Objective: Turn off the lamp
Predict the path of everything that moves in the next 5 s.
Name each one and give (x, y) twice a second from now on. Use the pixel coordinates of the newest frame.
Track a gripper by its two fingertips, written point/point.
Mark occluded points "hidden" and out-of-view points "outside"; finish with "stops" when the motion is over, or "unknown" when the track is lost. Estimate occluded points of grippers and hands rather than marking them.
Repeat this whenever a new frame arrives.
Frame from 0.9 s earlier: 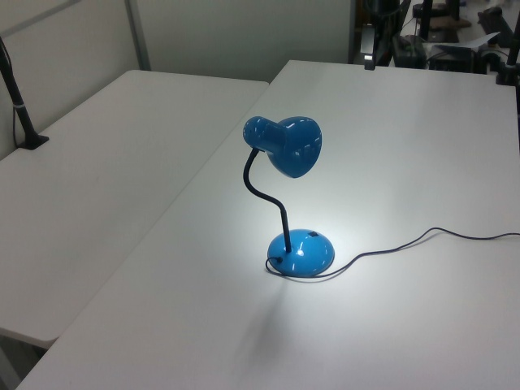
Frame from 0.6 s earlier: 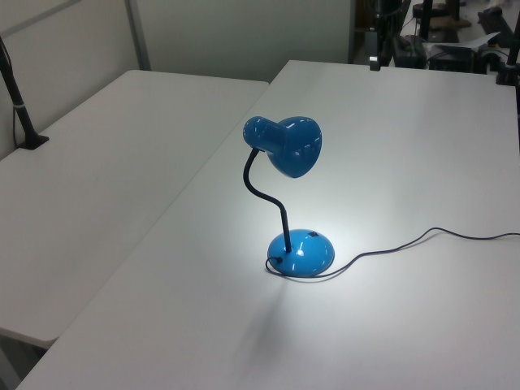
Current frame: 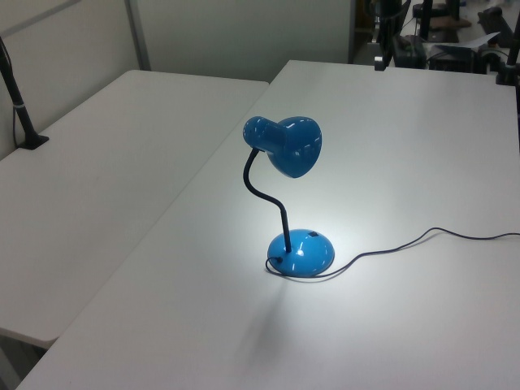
gripper: (381, 70)/(381, 71) (362, 134)/(362, 134) (350, 184)/(350, 185) (328, 206)/(328, 206) (323, 225)/(323, 225) (323, 231)/(323, 232) (321, 230)/(322, 230) (317, 231)/(317, 231) (317, 231)/(317, 231) (324, 232)/(324, 232) (348, 186)/(348, 186)

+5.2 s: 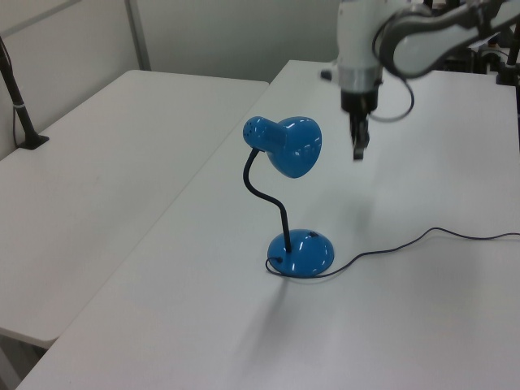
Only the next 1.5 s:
gripper: (360, 156)/(360, 156) (387, 89)/(387, 89) (389, 67)/(389, 67) (391, 58)/(387, 69)

